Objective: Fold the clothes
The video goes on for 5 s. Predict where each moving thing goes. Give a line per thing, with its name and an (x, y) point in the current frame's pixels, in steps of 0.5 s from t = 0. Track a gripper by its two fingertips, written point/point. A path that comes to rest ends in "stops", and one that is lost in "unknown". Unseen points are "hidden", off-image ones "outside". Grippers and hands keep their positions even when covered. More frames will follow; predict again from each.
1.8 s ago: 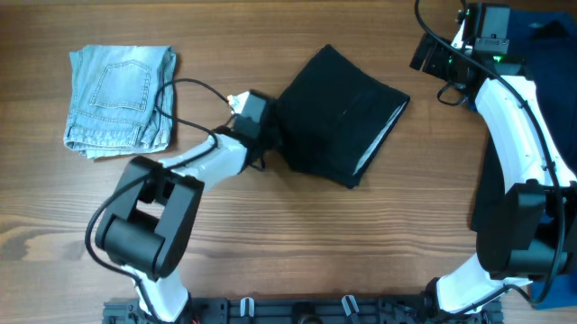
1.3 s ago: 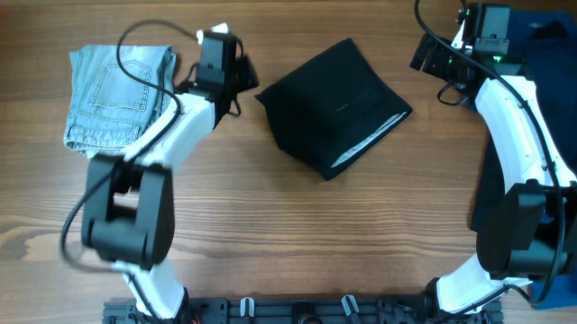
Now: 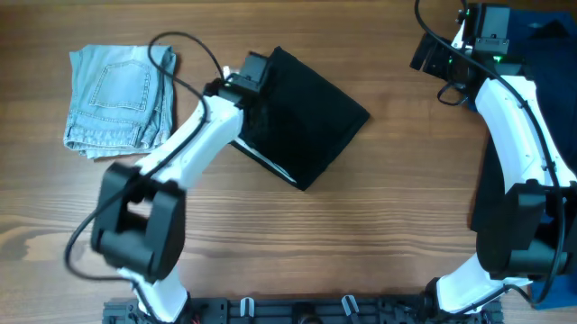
folded black shorts: (296, 118) (296, 118) (297, 118) (268, 79) (189, 66) (141, 67) (120, 71) (121, 78) stops
robot's left gripper: (233, 125)/(257, 122) (216, 106)/(248, 113) (230, 123)/(245, 126) (225, 87)/(227, 87) (148, 65)/(150, 65) (76, 73)/(78, 73) (61, 90)/(75, 88) (95, 85)/(95, 85) (179, 109)/(179, 109) (215, 75)/(241, 66) (209, 76)/(243, 64)

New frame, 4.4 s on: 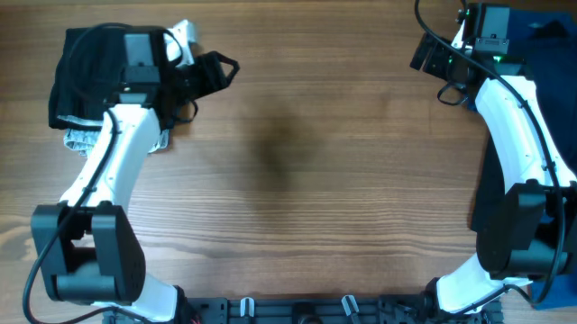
robot's left gripper: (217, 74)/(237, 66) (209, 76)/(243, 64) (207, 85)/(241, 72) (150, 121)/(201, 135) (188, 230)/(224, 222) (190, 238)/(225, 228) (190, 238)/(225, 229) (190, 238)/(225, 229) (190, 238)/(225, 229) (175, 154)/(218, 166) (170, 172)/(213, 174)
robot's right gripper: (418, 52)/(459, 68) (418, 52)/(460, 68) (429, 53)/(469, 71) (375, 48)/(433, 39) (443, 171)/(501, 172) (409, 190)/(460, 194) (425, 142)/(481, 138) (412, 165)/(463, 163) stops

